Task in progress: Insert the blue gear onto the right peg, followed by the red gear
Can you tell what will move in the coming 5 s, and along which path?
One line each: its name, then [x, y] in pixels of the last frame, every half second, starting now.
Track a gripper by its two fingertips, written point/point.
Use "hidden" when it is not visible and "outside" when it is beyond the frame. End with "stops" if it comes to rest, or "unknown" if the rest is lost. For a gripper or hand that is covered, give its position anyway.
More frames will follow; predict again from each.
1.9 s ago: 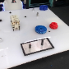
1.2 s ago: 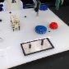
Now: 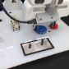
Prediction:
blue gear: [41, 29] [41, 29] [41, 28] [42, 26] [45, 23] [47, 25] [47, 32] [45, 37] [45, 40] [45, 39] [44, 40]
gripper: [31, 32]/[49, 30] [31, 36]/[49, 34] [30, 34]/[46, 32] [32, 32]/[44, 30] [35, 26]/[48, 25] [36, 28]/[51, 26] [34, 36]/[51, 34] [32, 44]/[49, 42] [31, 45]/[48, 43] [31, 44]/[48, 42] [30, 46]/[46, 44]

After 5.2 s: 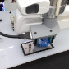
blue gear: [43, 41] [43, 43] [43, 44] stops
gripper: [30, 48]/[46, 46] [29, 51]/[45, 49] [30, 51]/[46, 49] [28, 43]/[52, 40] [31, 31]/[54, 29] [39, 25]/[58, 23] [47, 22]/[64, 21] [50, 25]/[65, 24] [48, 30]/[63, 28] [46, 31]/[62, 29] [45, 31]/[61, 30]

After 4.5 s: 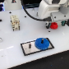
red gear: [54, 26] [55, 25] [56, 25] [57, 23] [57, 20] [55, 19] [53, 24] [51, 31] [48, 37] [47, 39] [47, 39]
gripper: [46, 31]/[62, 29] [45, 31]/[61, 30] [49, 31]/[58, 30] [53, 25]/[61, 24] [51, 21]/[61, 21] [48, 20]/[58, 19] [45, 25]/[56, 25] [42, 36]/[54, 35] [38, 42]/[50, 41] [36, 44]/[48, 43] [36, 44]/[48, 43]

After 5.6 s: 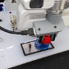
red gear: [47, 39] [47, 37] [46, 38] [46, 38] [46, 38] [46, 38] [46, 39] [46, 37] [46, 36] [45, 39] [45, 39]
gripper: [36, 44]/[48, 43] [36, 42]/[48, 41] [35, 43]/[47, 42] [35, 44]/[47, 43] [35, 43]/[47, 42] [35, 43]/[47, 41] [35, 44]/[46, 43] [35, 42]/[47, 41] [36, 40]/[48, 39] [34, 44]/[45, 43] [34, 44]/[45, 43]

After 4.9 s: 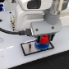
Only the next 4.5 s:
red gear: [45, 40] [45, 39] [45, 38] [45, 39] [45, 38] [45, 39] [45, 37] [45, 38] [44, 40] [43, 42]
gripper: [34, 44]/[45, 43] [34, 43]/[46, 42] [34, 43]/[46, 42] [33, 44]/[45, 43] [34, 43]/[45, 42] [34, 43]/[46, 42] [35, 41]/[47, 40] [34, 42]/[46, 41] [32, 45]/[44, 44] [32, 48]/[43, 47]

